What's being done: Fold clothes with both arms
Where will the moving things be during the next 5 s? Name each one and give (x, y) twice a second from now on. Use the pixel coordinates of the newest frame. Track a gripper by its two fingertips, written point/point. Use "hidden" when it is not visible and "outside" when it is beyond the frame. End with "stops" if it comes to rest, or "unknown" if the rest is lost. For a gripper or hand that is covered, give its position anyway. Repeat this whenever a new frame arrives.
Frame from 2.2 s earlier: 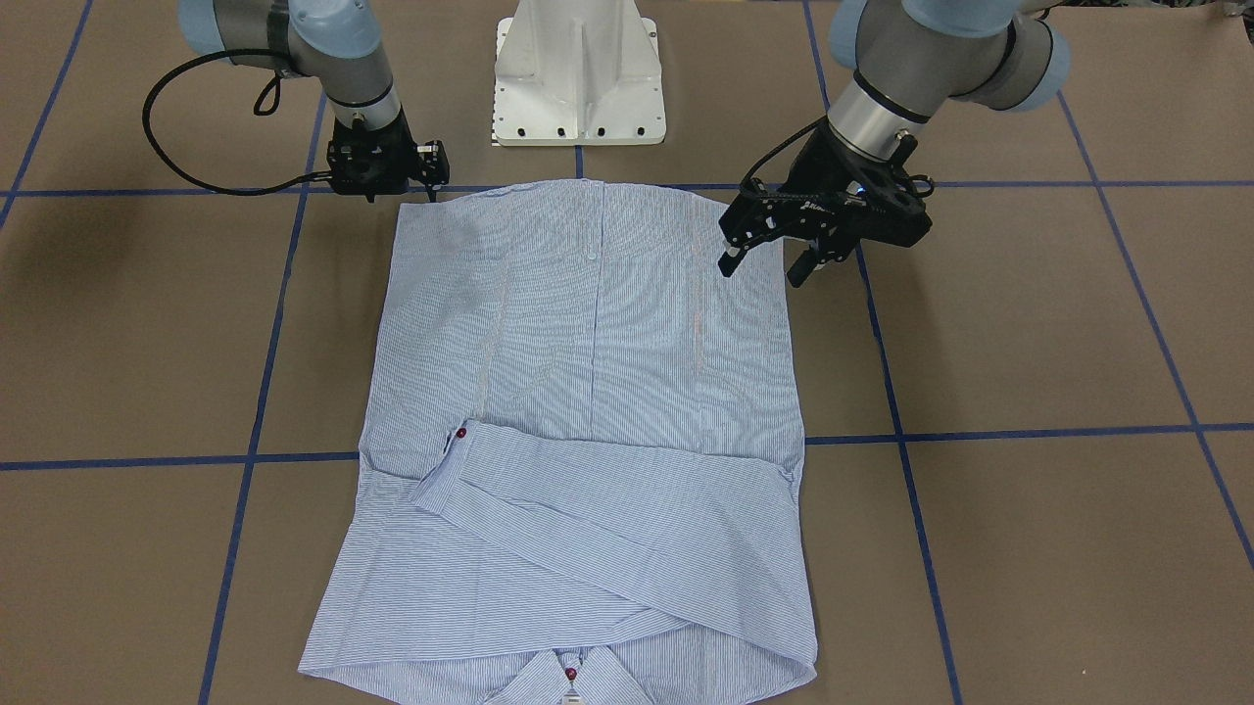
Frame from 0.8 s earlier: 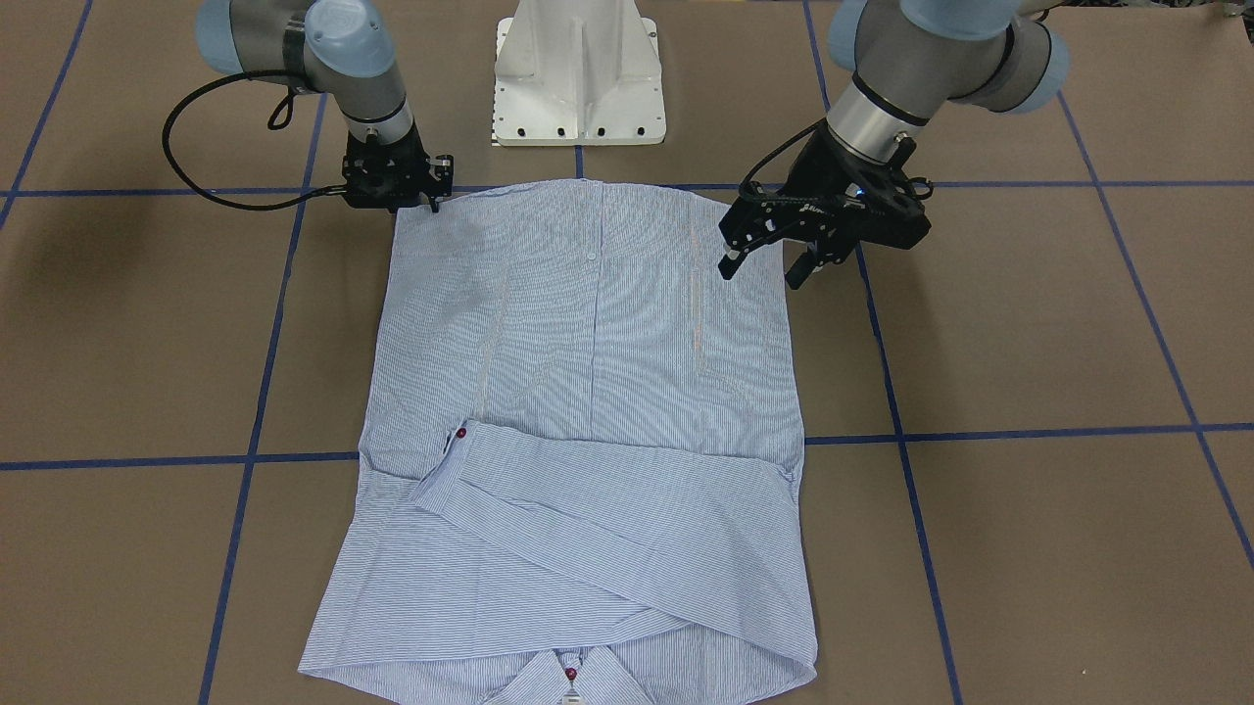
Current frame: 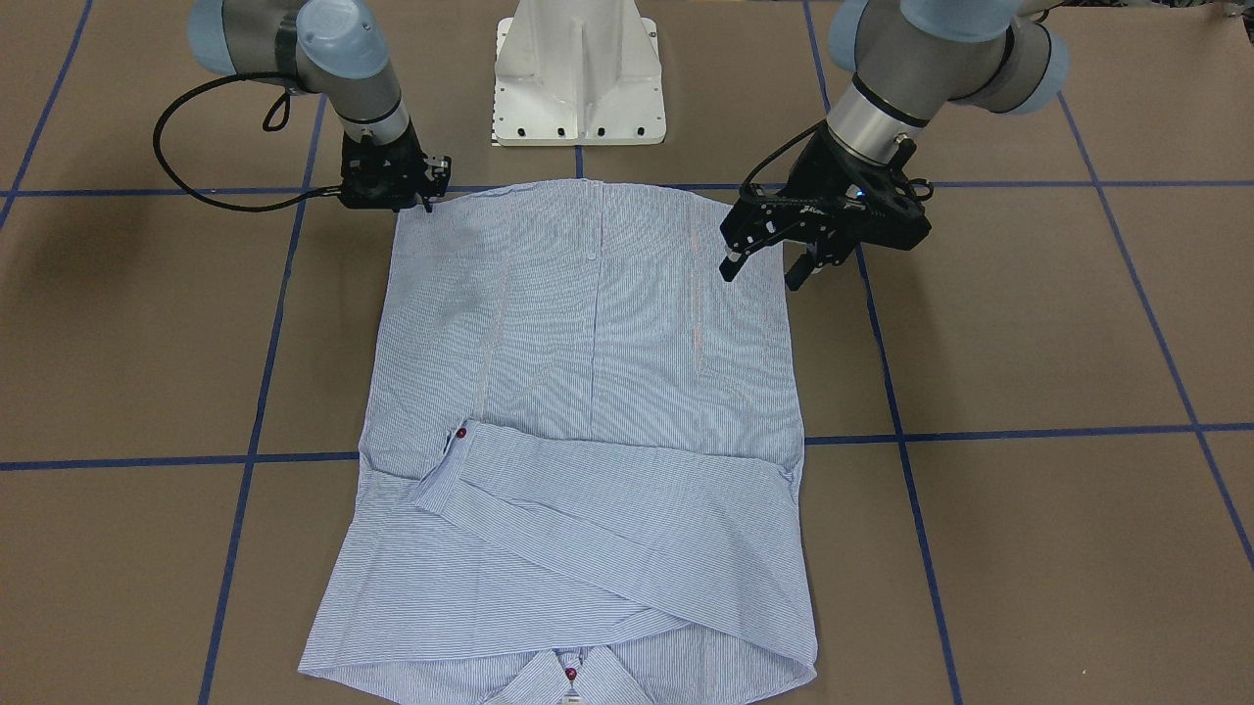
robot's left gripper: (784, 289)/(724, 280) (784, 290)/(724, 280) (784, 290)/(724, 281) (784, 291)/(724, 281) (785, 292)/(726, 283) (794, 287)/(737, 282) (785, 256)/(734, 260) (787, 238)/(740, 248) (781, 232)/(739, 241) stops

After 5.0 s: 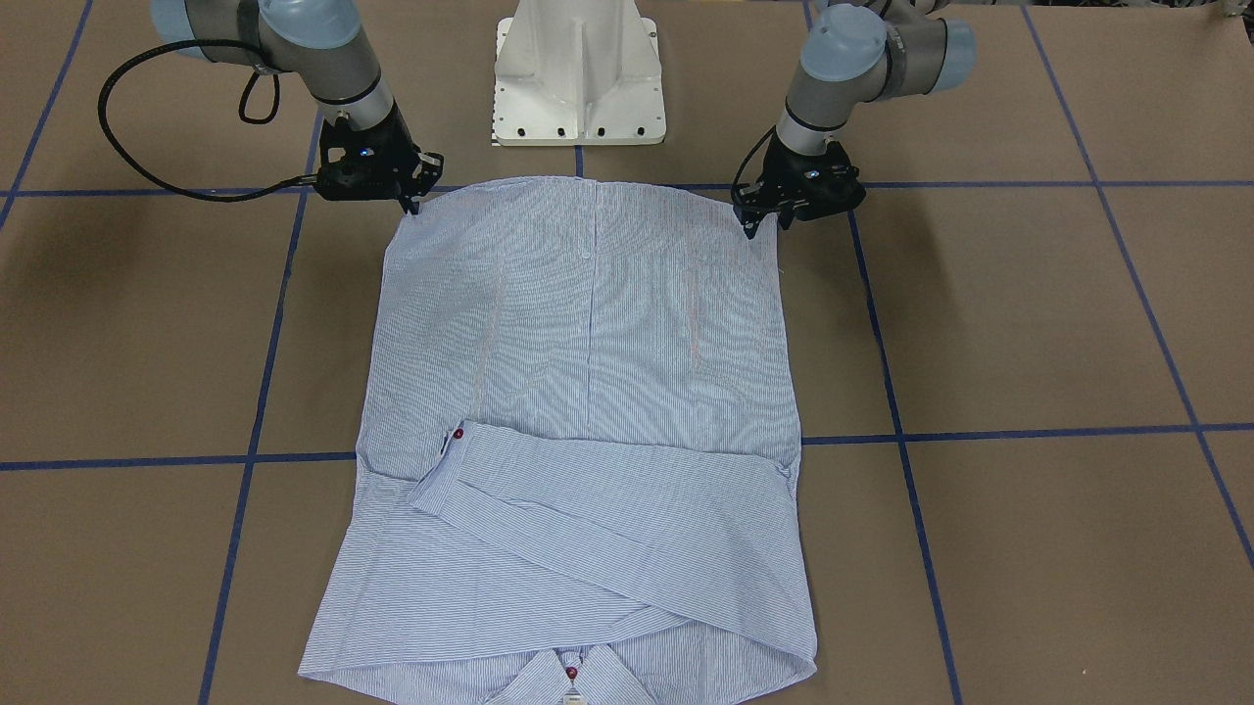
light blue striped shirt: (576, 458) (576, 458) (576, 458) (576, 458) (576, 458) (575, 455) (576, 446) (590, 405) (598, 383) stops
robot's left gripper: (779, 230)/(746, 237) (779, 222)/(747, 230) (780, 223)/(748, 231) (779, 223)/(749, 231) (770, 226)/(759, 229) (762, 223)/(760, 224) (756, 199)/(755, 199) (743, 136)/(742, 136) (721, 90)/(720, 90) (727, 100)/(726, 100) (755, 173)/(754, 173)
robot's right gripper: (414, 212)/(413, 212) (412, 214)/(411, 214) (412, 215)/(410, 215) (412, 215)/(410, 215) (412, 214)/(410, 214) (411, 214)/(410, 214) (419, 196)/(418, 196) (432, 161)/(431, 161) (423, 115)/(422, 115) (406, 163)/(405, 163) (413, 233)/(412, 233)

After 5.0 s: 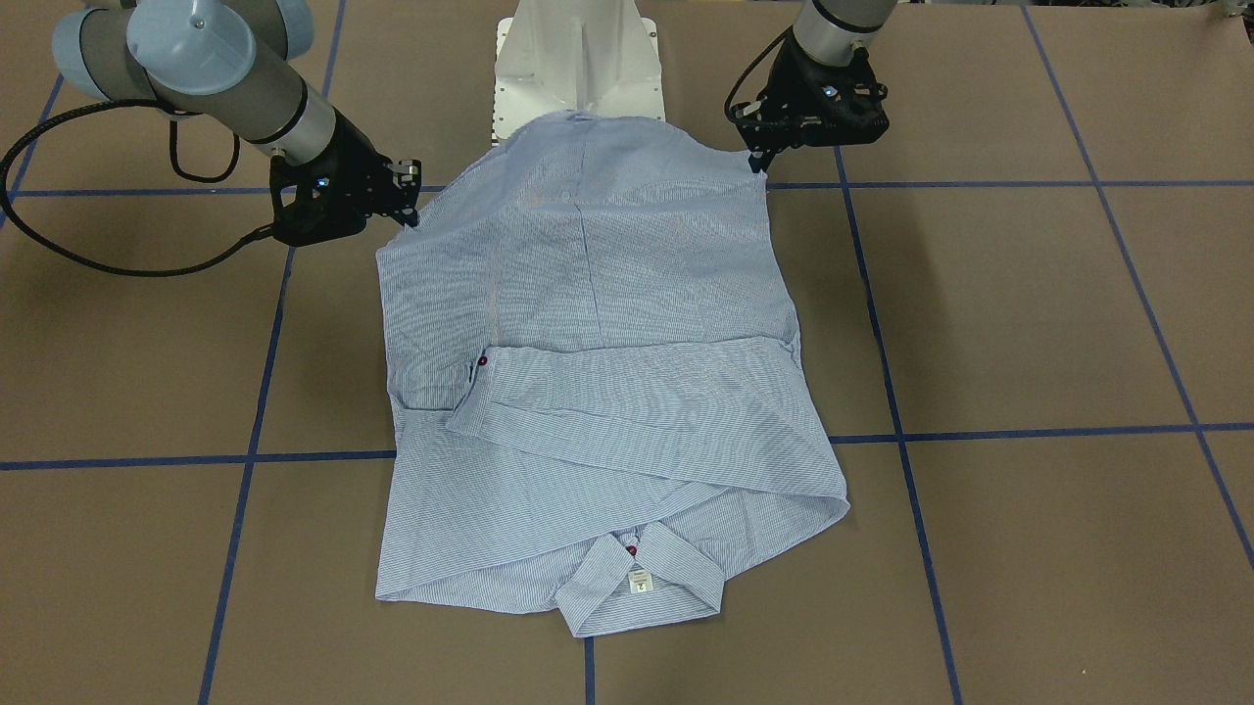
light blue striped shirt: (598, 386) (601, 430) (603, 446) (604, 452) (605, 458) (605, 463) stops
robot's left gripper: (758, 179)/(756, 179) (789, 245)/(788, 245) (802, 312)/(801, 313) (834, 381)/(833, 381) (830, 429)/(828, 429) (844, 457)/(842, 457) (861, 476)/(860, 476) (866, 479)/(865, 479) (867, 481)/(866, 481) (861, 484)/(858, 484) (912, 486)/(850, 495)
robot's right gripper: (412, 238)/(411, 238) (389, 307)/(388, 308) (399, 379)/(397, 379) (402, 434)/(400, 434) (405, 474)/(403, 474) (403, 500)/(401, 500) (394, 509)/(393, 509) (391, 511)/(389, 511) (388, 513)/(386, 513) (391, 516)/(384, 516) (404, 523)/(350, 517)

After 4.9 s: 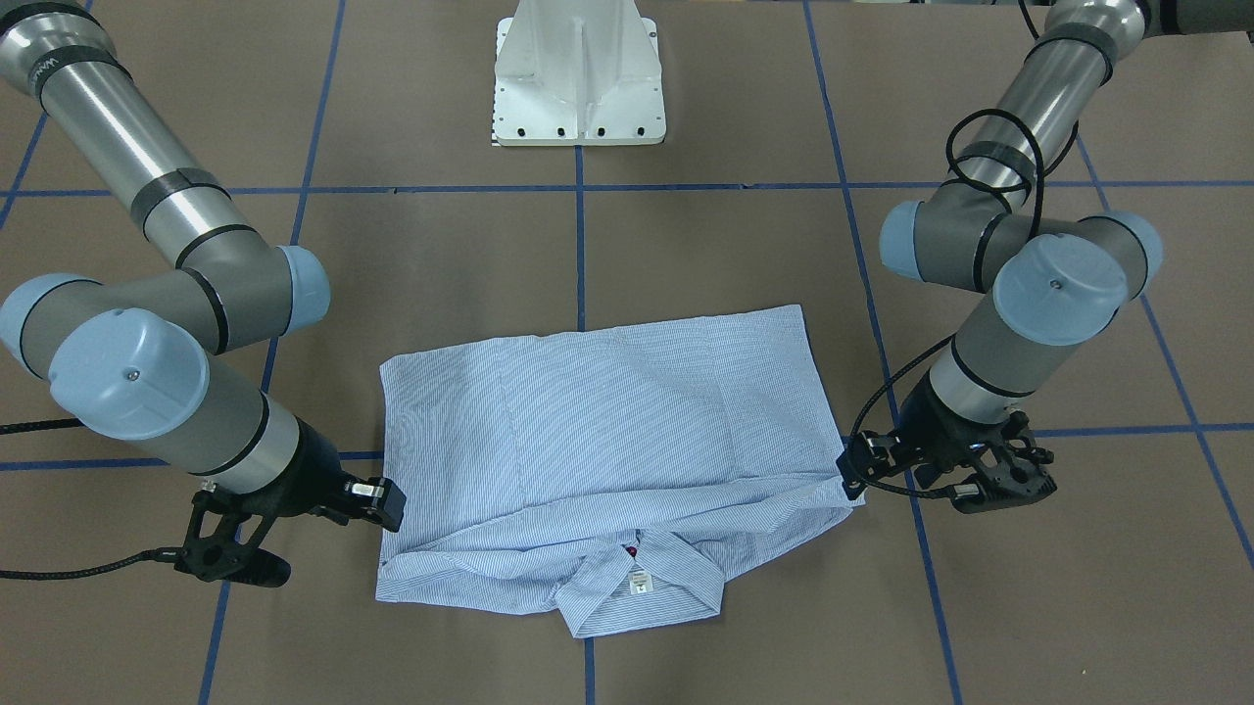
light blue striped shirt: (605, 468) (605, 468) (605, 468) (605, 468) (587, 448) (535, 393) (483, 338) (463, 287) (465, 275) stops
robot's left gripper: (901, 486)/(848, 493) (929, 489)/(859, 499) (928, 487)/(858, 496) (927, 486)/(857, 495) (927, 486)/(857, 495) (929, 486)/(859, 496) (930, 486)/(859, 495) (926, 481)/(856, 489) (907, 465)/(835, 469) (778, 357)/(713, 352) (696, 289)/(639, 290)
robot's right gripper: (399, 523)/(359, 519) (422, 487)/(350, 483) (420, 399)/(353, 401) (421, 375)/(362, 378) (409, 378)/(390, 379) (392, 349)/(392, 349) (315, 185)/(315, 185) (369, 84)/(369, 84) (397, 90)/(382, 89) (446, 191)/(391, 195) (448, 217)/(391, 224)

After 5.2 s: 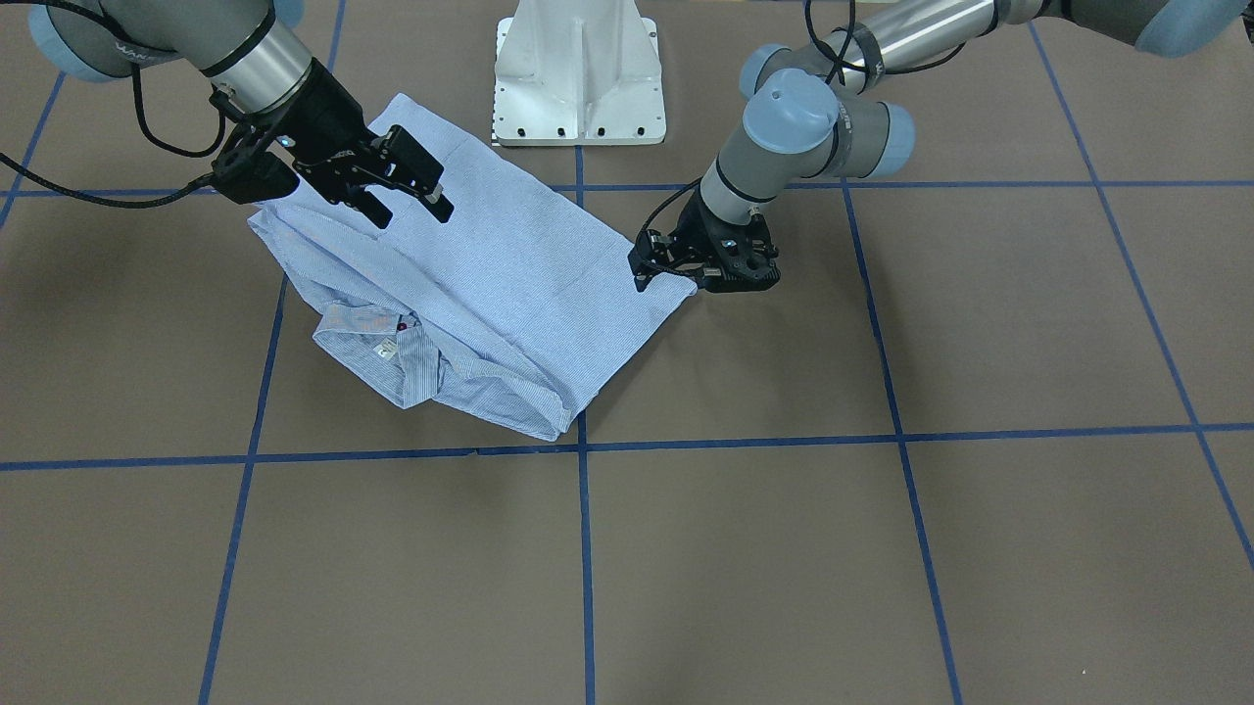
light blue striped shirt: (466, 276) (466, 276) (467, 276) (471, 280) (475, 283) (486, 296) (518, 340) (549, 383) (560, 399) stops
robot's left gripper: (693, 287)/(637, 288) (703, 289)/(649, 293) (700, 287)/(650, 290) (689, 286)/(654, 288) (668, 286)/(668, 286) (688, 320)/(687, 320) (700, 425)/(700, 425) (701, 527)/(700, 527) (684, 558)/(684, 559) (708, 560)/(672, 566) (811, 519)/(748, 521)
robot's right gripper: (449, 218)/(392, 225) (450, 220)/(393, 227) (448, 225)/(391, 231) (447, 227)/(390, 232) (445, 229)/(388, 234) (443, 234)/(386, 238) (443, 247)/(385, 252) (446, 250)/(389, 255) (459, 257)/(400, 262) (469, 289)/(404, 296) (483, 347)/(411, 355)

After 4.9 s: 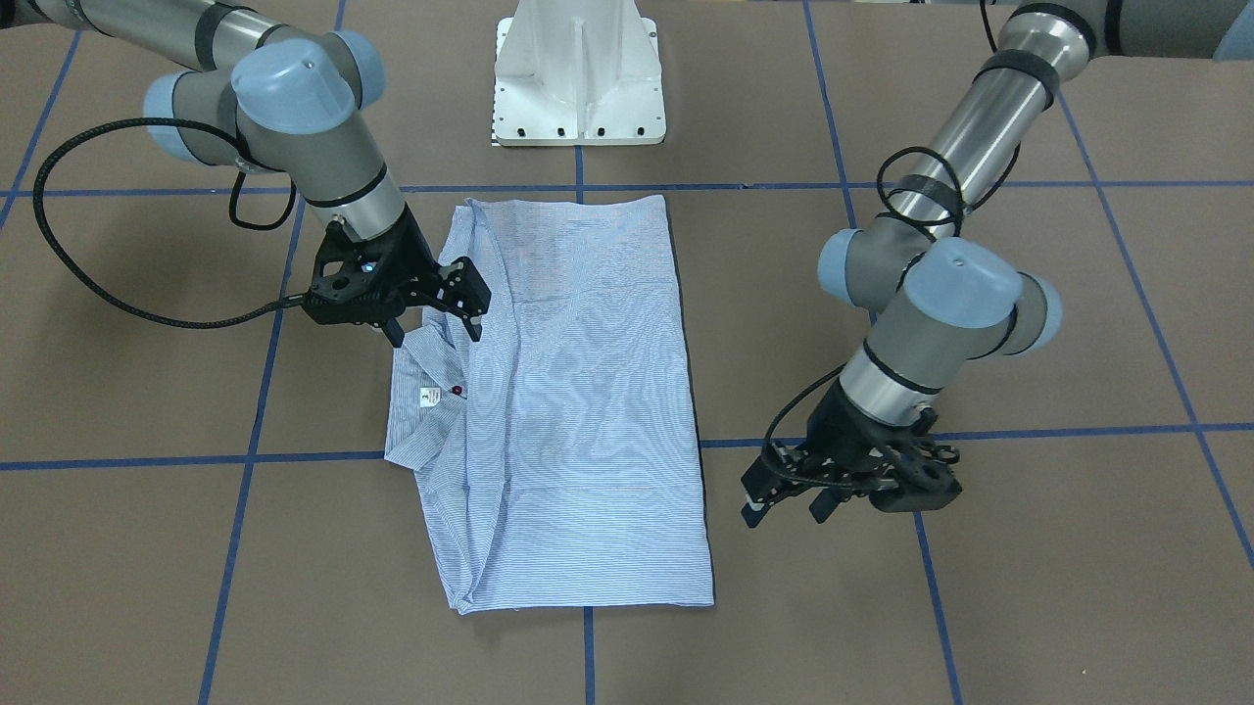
robot's left gripper: (788, 530)/(725, 534) (882, 470)/(823, 465) (896, 445)/(839, 436) (891, 440)/(833, 430) (887, 439)/(830, 429) (885, 438)/(827, 428) (875, 429)/(818, 418) (780, 332)/(730, 323) (685, 240)/(642, 241) (656, 213)/(612, 217) (651, 200)/(607, 205)
robot's right gripper: (478, 336)/(407, 343) (520, 372)/(449, 381) (520, 364)/(452, 374) (495, 367)/(427, 378) (452, 377)/(382, 391) (382, 388)/(307, 405) (390, 365)/(313, 387) (396, 287)/(319, 311) (413, 251)/(338, 270) (425, 239)/(355, 259) (428, 236)/(358, 256)

